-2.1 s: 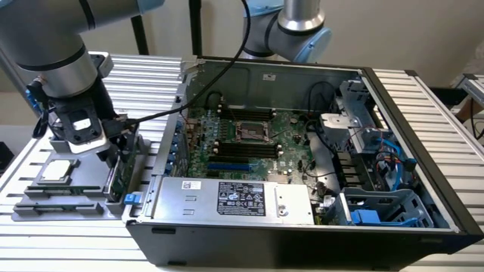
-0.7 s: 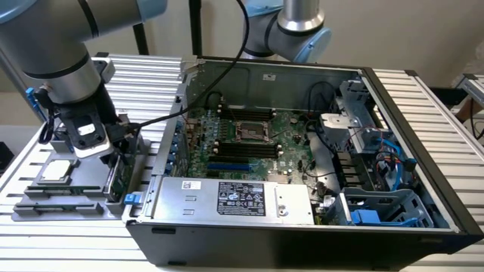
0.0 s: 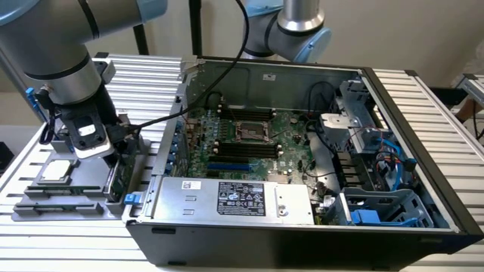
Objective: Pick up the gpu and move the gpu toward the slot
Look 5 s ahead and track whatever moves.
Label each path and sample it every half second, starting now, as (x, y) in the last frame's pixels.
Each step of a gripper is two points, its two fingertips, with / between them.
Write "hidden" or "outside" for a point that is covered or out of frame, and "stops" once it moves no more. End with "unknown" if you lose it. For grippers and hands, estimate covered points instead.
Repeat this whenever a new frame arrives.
gripper: (126, 162)/(110, 162) (124, 163)/(113, 162) (125, 163)/(113, 162) (123, 163)/(114, 162) (123, 162)/(114, 162) (121, 160)/(112, 159) (119, 158)/(110, 157) stops

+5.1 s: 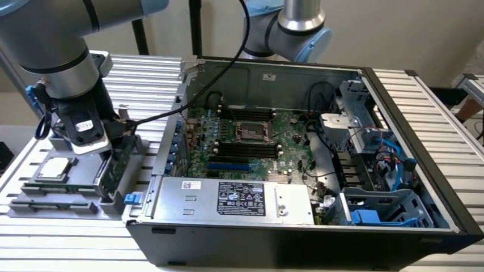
green and black graphics card: (115, 163) (114, 162) (112, 159) (111, 156) (110, 152) (108, 148) (108, 143) (111, 136) (118, 127) (125, 117) (134, 107)
gripper: (117, 156)/(108, 156) (116, 155)/(107, 155) (114, 153)/(105, 152) (112, 148)/(103, 148) (109, 142)/(100, 141) (111, 138)/(101, 137) (112, 132)/(102, 131) (116, 123)/(105, 122) (122, 113)/(112, 111) (130, 102)/(119, 101) (138, 91)/(126, 89)

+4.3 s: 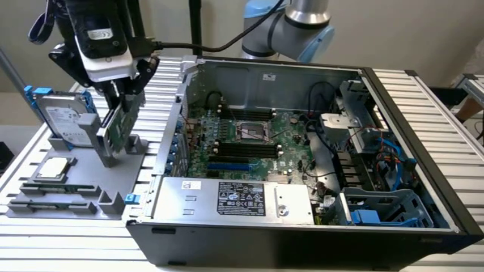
green and black graphics card: (122, 121) (130, 111) (139, 101) (150, 96) (164, 92) (178, 89) (196, 90) (214, 90) (231, 90) (236, 90) (241, 90)
gripper: (127, 106)/(116, 105) (135, 95)/(123, 94) (145, 83)/(133, 81) (158, 72)/(146, 70) (174, 71)/(162, 69) (191, 71)/(179, 69) (207, 71)/(195, 69) (224, 72)/(212, 70) (239, 73)/(227, 72) (248, 75)/(237, 73) (254, 75)/(243, 73)

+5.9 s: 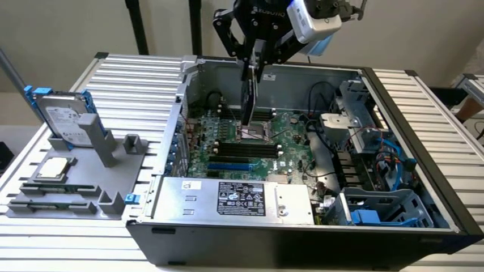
gripper: (255, 78)/(245, 77) (256, 78)/(246, 77) (263, 78)/(253, 77) (264, 79)/(254, 78) (267, 81)/(257, 80) (267, 81)/(257, 80) (266, 81)/(257, 81) (265, 82)/(256, 83) (264, 84)/(255, 84) stops

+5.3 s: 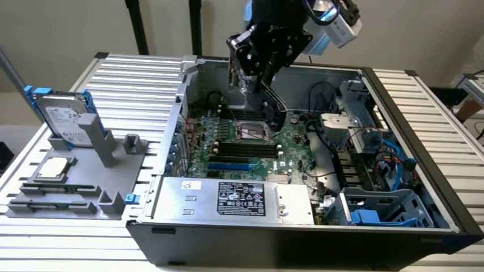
gripper: (262, 86)/(254, 89) (262, 87)/(254, 90) (262, 87)/(255, 90) (262, 87)/(255, 91) (261, 87)/(255, 92) (260, 88)/(255, 93) (260, 89)/(255, 94) (259, 90)/(255, 96) (258, 91)/(255, 97) (257, 93)/(255, 99) (256, 95)/(255, 101)

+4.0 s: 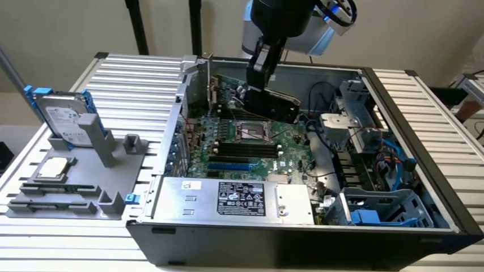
green and black graphics card: (253, 99) (253, 100) (252, 102) (251, 104) (249, 106) (248, 109) (247, 111) (247, 113) (246, 116) (245, 118) (244, 120)
gripper: (258, 91)/(255, 97) (257, 93)/(255, 99) (256, 95)/(255, 101) (255, 97)/(254, 104) (253, 99)/(254, 106) (252, 101)/(254, 108) (251, 104)/(253, 110) (250, 106)/(252, 113) (250, 109)/(251, 115) (249, 110)/(250, 117) (247, 114)/(248, 121)

